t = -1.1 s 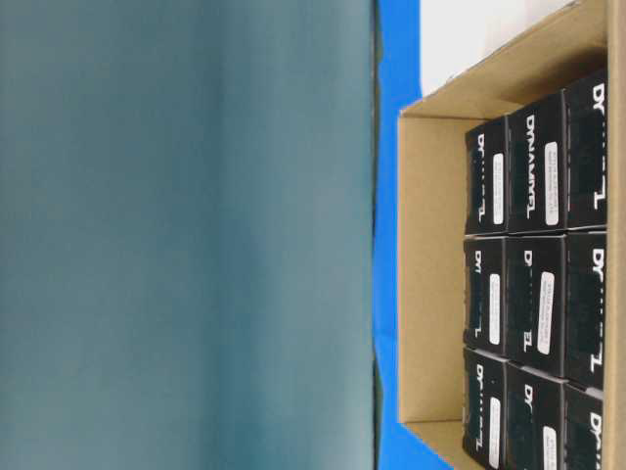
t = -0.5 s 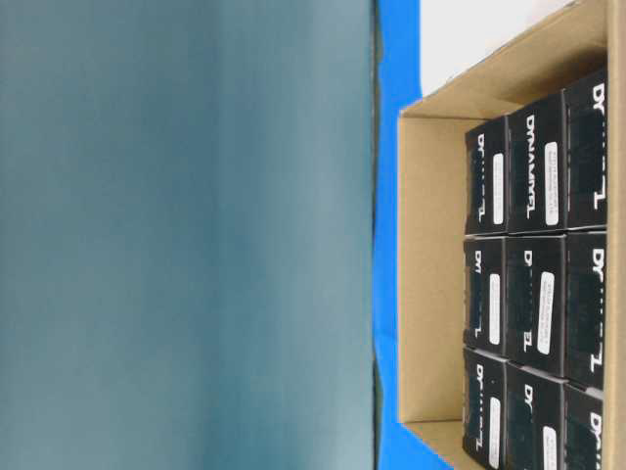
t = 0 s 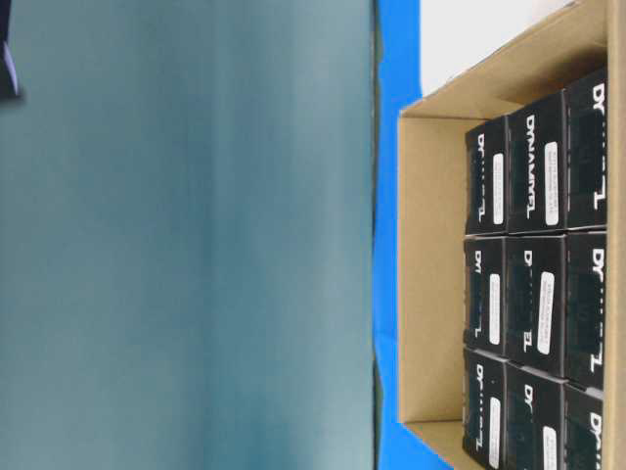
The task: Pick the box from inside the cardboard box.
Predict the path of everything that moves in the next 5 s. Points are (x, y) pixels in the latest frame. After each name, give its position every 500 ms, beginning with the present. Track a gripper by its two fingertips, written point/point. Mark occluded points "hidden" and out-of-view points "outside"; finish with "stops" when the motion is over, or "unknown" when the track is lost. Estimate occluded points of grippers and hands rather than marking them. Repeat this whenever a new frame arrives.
small black and white Dynamixel box: (503, 176) (503, 176) (503, 176) (503, 176) (502, 176) (496, 176) (493, 176) (493, 176) (451, 160) (353, 121) (254, 83)
black robot gripper: outside outside (385, 154)/(380, 157) (434, 176)/(426, 179) (503, 178)/(489, 180) (506, 174)/(490, 177) (519, 170)/(497, 172) (546, 168)/(516, 170) (498, 160)/(475, 162) (384, 120)/(368, 124) (270, 79)/(262, 86)

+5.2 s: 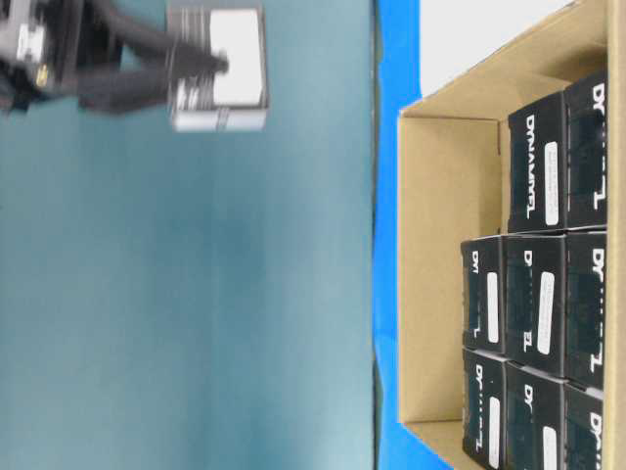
small black and white Dynamixel box: (218, 69) (311, 38) (410, 24) (455, 27) (463, 30) (469, 31) (475, 31) stops
black robot gripper: (228, 65)/(223, 72) (326, 27)/(316, 40) (432, 7)/(417, 23) (479, 4)/(460, 21) (487, 7)/(466, 23) (488, 9)/(464, 27) (487, 10)/(459, 31) (317, 31)/(303, 32) (156, 38)/(155, 25) (59, 5)/(65, 0) outside

